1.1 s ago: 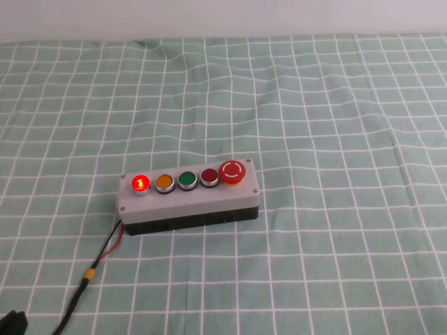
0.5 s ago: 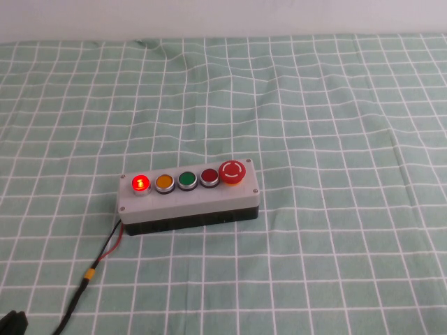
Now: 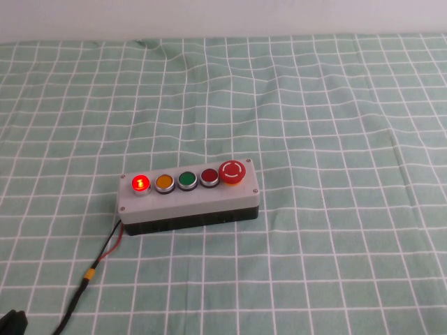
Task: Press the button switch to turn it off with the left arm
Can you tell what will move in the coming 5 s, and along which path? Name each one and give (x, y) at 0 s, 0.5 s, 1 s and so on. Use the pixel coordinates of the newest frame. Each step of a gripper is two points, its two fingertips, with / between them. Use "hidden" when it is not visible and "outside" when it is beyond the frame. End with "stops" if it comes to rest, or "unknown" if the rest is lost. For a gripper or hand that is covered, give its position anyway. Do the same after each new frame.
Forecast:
robot's left gripper: (21, 322)/(21, 322) outside outside outside outside outside (97, 120)/(97, 120) (151, 173)/(151, 173) (150, 187)/(150, 187) (129, 135)/(129, 135) (139, 178)/(139, 178)

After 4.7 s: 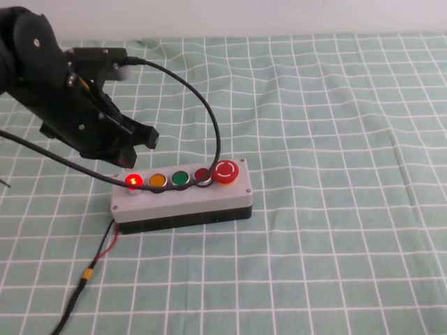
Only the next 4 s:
robot's left gripper: (131, 162)/(131, 162) (141, 175)/(141, 175) (79, 59)/(79, 59) outside outside outside outside outside (8, 321)/(8, 321)

